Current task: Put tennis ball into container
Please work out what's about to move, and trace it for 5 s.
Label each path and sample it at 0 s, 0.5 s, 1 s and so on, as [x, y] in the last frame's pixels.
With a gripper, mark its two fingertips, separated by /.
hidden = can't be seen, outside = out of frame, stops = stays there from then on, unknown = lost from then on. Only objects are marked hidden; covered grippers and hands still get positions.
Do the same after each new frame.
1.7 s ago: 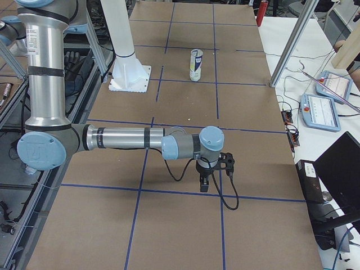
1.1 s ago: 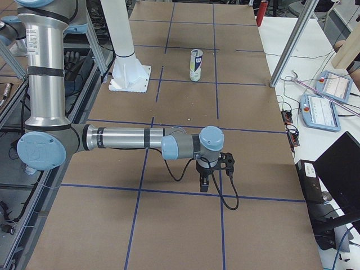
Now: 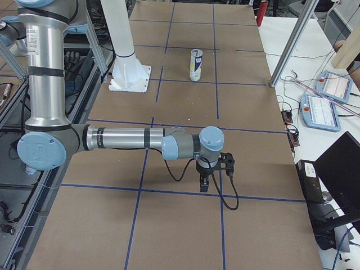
yellow tennis ball: hidden hidden hidden hidden hidden hidden hidden hidden hidden [201, 42] [204, 33]
left gripper: outside outside [202, 32]/[202, 29] [200, 40]/[200, 37] [198, 48]/[198, 45] [197, 53]/[197, 49] [196, 55]/[196, 52] [197, 53]/[197, 50] [199, 49]/[199, 46] [201, 45]/[201, 41] [205, 35]/[204, 31]

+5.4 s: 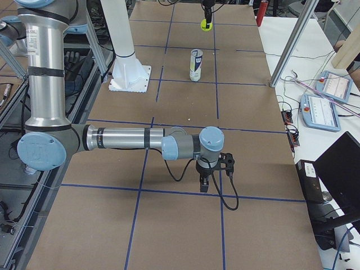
yellow tennis ball: [206, 25] [202, 39] [199, 47] [198, 50] [197, 54] stops
left gripper: [208, 28]/[206, 24] [203, 42]/[201, 38] [201, 47]/[199, 42] [200, 45]/[199, 40] [200, 42]/[200, 37] [203, 34]/[203, 30] [210, 22]/[210, 18] [215, 11]/[215, 7] outside outside outside

